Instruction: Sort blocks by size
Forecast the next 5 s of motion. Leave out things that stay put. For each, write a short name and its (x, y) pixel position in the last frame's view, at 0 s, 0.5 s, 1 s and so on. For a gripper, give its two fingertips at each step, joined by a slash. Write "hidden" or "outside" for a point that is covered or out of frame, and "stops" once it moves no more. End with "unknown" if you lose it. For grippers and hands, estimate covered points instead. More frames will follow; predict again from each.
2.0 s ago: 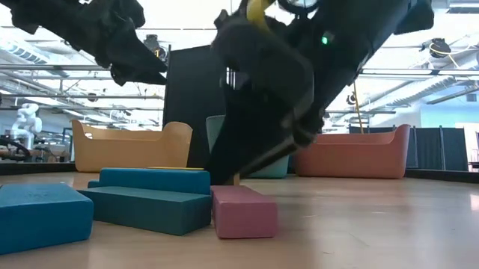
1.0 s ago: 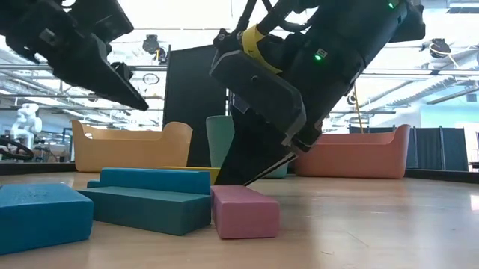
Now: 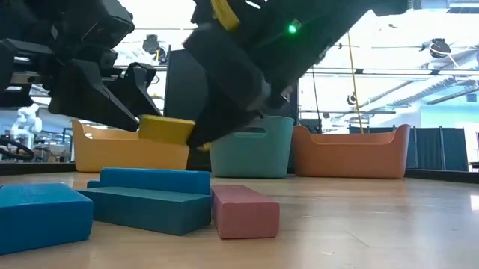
yellow block: (174, 133) (168, 122) (169, 118) (175, 110) (177, 96) (168, 97) (152, 109) (142, 117) hidden hidden hidden
blue block: (155, 190) (155, 190) (155, 190) (155, 190) (155, 190) (155, 190) (155, 190) (155, 190) (155, 190) (162, 193) (166, 194)
robot's left gripper: (161, 122)/(136, 126) (164, 114)/(144, 117) (152, 117)/(149, 117) (166, 110)/(164, 111) (165, 88)/(164, 88) (164, 95)/(165, 96) (147, 107)/(149, 107) (130, 116)/(134, 116) (137, 119)/(146, 119) (151, 112)/(153, 107) (137, 98)/(129, 90)
robot's right gripper: (197, 143)/(201, 142) (187, 127)/(191, 126) (185, 128)/(191, 127) (198, 131)/(212, 126) (227, 143)/(241, 133) (233, 145)/(246, 135) (235, 146)/(248, 136) (235, 147)/(248, 137) (212, 148)/(226, 140) (199, 158)/(210, 157) (221, 168)/(227, 167)

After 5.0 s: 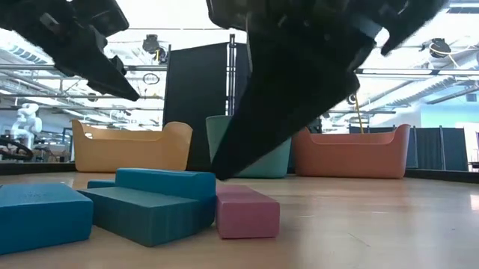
blue block: (142, 190) (142, 190) (139, 189) (135, 170) (132, 146) (130, 114) (136, 116) (151, 102) (157, 84) (150, 90) (141, 114)
pink block: (245, 211) (296, 205) stops
robot's left gripper: (137, 98)/(129, 90) (126, 126)/(110, 121) (129, 130)/(112, 125) (125, 129)/(100, 126) (126, 131)/(91, 127) (123, 127)/(97, 123) (125, 119)/(107, 115) (138, 112)/(129, 110) (145, 81)/(145, 80) (136, 88)/(140, 89) (128, 111)/(135, 113)
robot's right gripper: (221, 168)/(227, 167) (186, 202)/(201, 194) (187, 189)/(195, 185) (181, 168)/(190, 163) (169, 155)/(179, 152) (165, 121)/(176, 120) (165, 121)/(176, 121) (171, 111)/(191, 110) (202, 86)/(227, 87) (195, 93)/(219, 98) (178, 78)/(204, 90)

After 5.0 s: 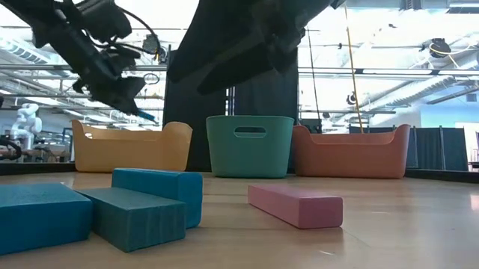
blue block: (158, 195) (158, 195) (167, 194) (205, 184) (211, 154) (216, 124) (203, 113) (197, 110) (195, 111) (194, 111) (199, 101)
dark teal block: (132, 217) (132, 217) (130, 215) (131, 207) (163, 199) (194, 190) stops
robot's left gripper: (128, 111)/(135, 113) (126, 119)/(138, 122) (142, 107)/(152, 105) (145, 102)/(154, 97) (146, 94)/(151, 84) (154, 82)/(143, 69) (170, 86)/(153, 79) (177, 84)/(163, 79) (182, 99)/(170, 96) (179, 96)/(172, 94) (181, 86)/(180, 85)
robot's right gripper: (178, 78)/(204, 90) (163, 107)/(191, 118) (157, 145)/(185, 152) (161, 202)/(183, 194) (190, 201)/(193, 198) (192, 123)/(196, 122) (177, 110)/(181, 109) (175, 109)/(180, 108) (172, 108)/(176, 107) (168, 105)/(173, 104) (168, 104)/(178, 104)

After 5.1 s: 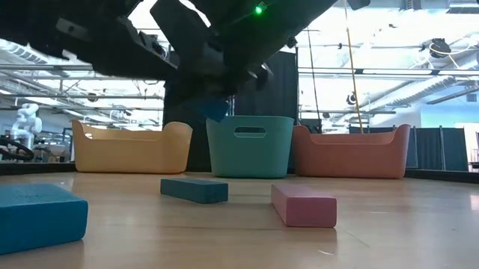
blue block: (200, 99) (178, 90) (160, 97) (143, 103) (131, 122) hidden hidden hidden hidden hidden hidden
dark teal block: (194, 190) (194, 190) (194, 190) (194, 190) (195, 190) (198, 187) (195, 160) (180, 103) (173, 84) (174, 81) (180, 64)
robot's left gripper: (182, 76)/(181, 75) (167, 74)/(166, 74) (153, 67)/(154, 67) (136, 90)/(137, 90) (128, 95)/(137, 96) (155, 64)/(156, 58) (149, 78)/(147, 64) (168, 89)/(169, 71) (169, 70)/(166, 45) (167, 79)/(165, 56) (169, 77)/(167, 55)
robot's right gripper: (169, 104)/(182, 105) (185, 138)/(212, 140) (181, 133)/(211, 140) (192, 188)/(224, 184) (200, 195)/(222, 191) (213, 193)/(223, 190) (217, 172)/(224, 167) (201, 121)/(208, 115) (187, 90)/(195, 84) (188, 88)/(196, 82) (193, 80)/(201, 74)

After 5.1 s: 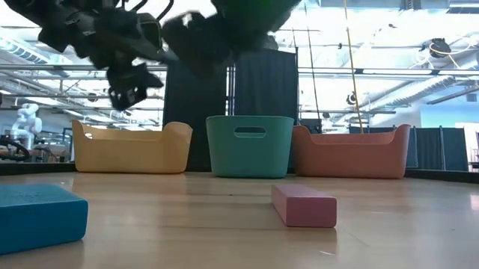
dark teal block: (182, 60) (182, 59) (182, 59) (185, 61) (182, 68) (158, 98) (134, 128) hidden hidden hidden hidden
blue block: (35, 217) (35, 217) (35, 217) (35, 217) (35, 217) (35, 217) (35, 217) (35, 217) (35, 217) (93, 198) (139, 184)
robot's left gripper: (163, 83)/(161, 60) (173, 76)/(171, 53) (175, 70)/(174, 55) (176, 66)/(175, 64) (178, 71)/(179, 70) (144, 97)/(145, 96) (129, 112)/(133, 113) (129, 116)/(137, 116) (135, 98)/(142, 94) stops
robot's right gripper: (198, 70)/(206, 65) (196, 67)/(204, 62) (196, 67)/(204, 62) (193, 70)/(204, 64) (186, 102)/(216, 98) (176, 101)/(211, 101) (96, 109)/(148, 125) (64, 114)/(127, 139) outside/(35, 118) (63, 182)/(94, 190) (147, 137)/(166, 133)

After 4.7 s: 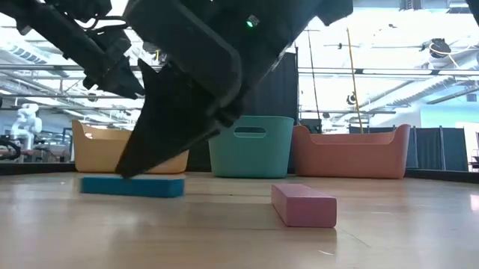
blue block: (132, 185) (144, 184) (143, 182) (142, 181) (140, 175) (135, 163) (131, 154) (132, 147) (132, 136) (133, 132) (156, 97)
robot's left gripper: (136, 97)/(143, 93) (139, 92)/(143, 87) (136, 77)/(129, 69) (121, 64)/(102, 51) (108, 108)/(81, 105) (120, 142)/(86, 146) (130, 141)/(91, 147) (127, 141)/(101, 145) (126, 141)/(102, 144) (124, 137)/(111, 139) (143, 101)/(142, 101)
robot's right gripper: (126, 169)/(145, 165) (149, 148)/(172, 141) (153, 192)/(177, 183) (161, 190)/(170, 186) (156, 171)/(166, 166) (155, 162)/(166, 157) (150, 158)/(160, 152) (148, 153)/(159, 148) (147, 138)/(158, 134) (146, 137)/(159, 134) (202, 120)/(222, 109)

